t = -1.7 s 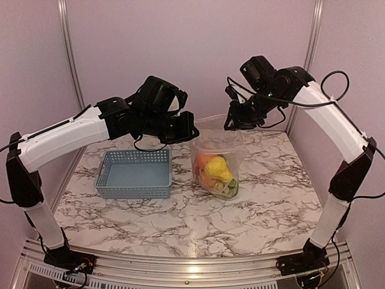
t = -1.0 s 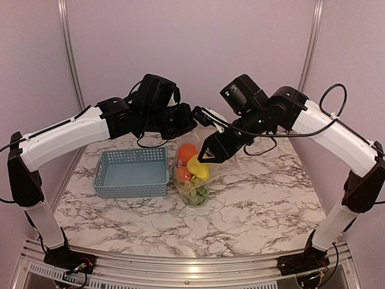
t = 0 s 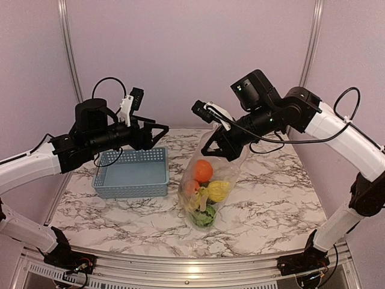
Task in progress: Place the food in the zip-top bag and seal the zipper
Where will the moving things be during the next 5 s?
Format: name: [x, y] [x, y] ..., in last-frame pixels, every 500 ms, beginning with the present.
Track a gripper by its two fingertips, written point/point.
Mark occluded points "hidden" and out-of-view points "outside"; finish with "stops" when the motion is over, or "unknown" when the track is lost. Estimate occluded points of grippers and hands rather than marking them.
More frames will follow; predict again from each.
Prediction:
clear zip-top bag: [210, 176] [206, 176] [236, 151] [216, 161] [194, 172] [185, 180] [189, 177] [192, 175] [193, 176] [194, 179] [195, 182]
round toy orange: [202, 171] [195, 172] [232, 142] [208, 158] [183, 174] [170, 184] [172, 182] stops
plump yellow toy fruit: [218, 191] [216, 191] [247, 160] [226, 165] [204, 171] [193, 175] stops
orange toy carrot: [191, 188] [187, 188] [223, 153] [207, 170] [191, 189] [183, 199] stops
long yellow toy food: [199, 198] [196, 197] [227, 161] [215, 173] [202, 186] [195, 194] stops
green leafy toy vegetable: [204, 216] [203, 215] [232, 180] [222, 183] [211, 188] [204, 190] stops
robot's left gripper: [155, 123]/[168, 129] [172, 126]/[182, 130] [135, 115]/[147, 119] [128, 129]/[141, 134] [132, 143]/[141, 155] [147, 164]/[151, 175] [156, 160]/[158, 166] [160, 154]/[161, 158] [163, 156]/[163, 156] [162, 161]/[162, 161] [162, 160]/[162, 160]
robot's right gripper: [203, 153]/[203, 153] [204, 152]/[204, 152] [227, 113]/[227, 113] [175, 187]/[175, 187] [194, 176]/[194, 176] [199, 177]/[199, 177] [209, 166]/[209, 166] [211, 164]/[211, 164] [205, 165]/[206, 164] [172, 151]/[176, 144] [160, 158]/[164, 149]

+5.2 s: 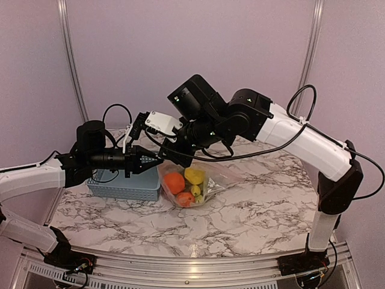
clear zip-top bag: [196, 182] [196, 182] [195, 183] [196, 184] [196, 185] [195, 184] [192, 181] [188, 177] [188, 174] [199, 155] [202, 149]
round toy orange: [174, 183] [174, 183] [174, 184] [174, 185] [173, 185] [173, 185] [172, 183] [171, 182] [171, 180] [180, 157] [184, 148]
plump yellow toy fruit: [194, 175] [194, 175] [194, 176] [194, 176] [194, 177] [194, 177] [193, 175] [195, 175] [196, 174] [204, 157] [207, 148]
orange toy carrot: [185, 199] [186, 200] [186, 201] [186, 201] [186, 202] [186, 201] [184, 199] [182, 198] [181, 196] [187, 174] [191, 164]
long yellow toy food: [197, 193] [197, 193] [197, 194] [197, 195] [197, 195] [196, 195] [195, 193] [194, 192] [194, 191] [199, 173] [203, 165]
green leafy toy vegetable: [203, 190] [203, 190] [203, 190] [203, 190] [203, 190] [203, 190] [203, 191] [204, 194] [204, 196] [204, 180] [200, 161]
robot's left gripper: [163, 160]/[163, 160] [163, 160]/[163, 160] [164, 161]/[164, 161] [165, 162]/[165, 162] [165, 161]/[165, 163] [165, 162]/[165, 162] [156, 157]/[156, 157] [153, 152]/[153, 152] [155, 148]/[155, 148] [181, 124]/[181, 124] [191, 118]/[191, 118]
robot's right gripper: [161, 156]/[164, 148] [162, 162]/[165, 155] [163, 159]/[164, 155] [164, 157]/[164, 156] [163, 159]/[164, 158] [165, 160]/[165, 159] [187, 164]/[187, 162] [226, 165]/[226, 164] [232, 170]/[236, 164] [245, 118]/[259, 108] [248, 123]/[265, 114]

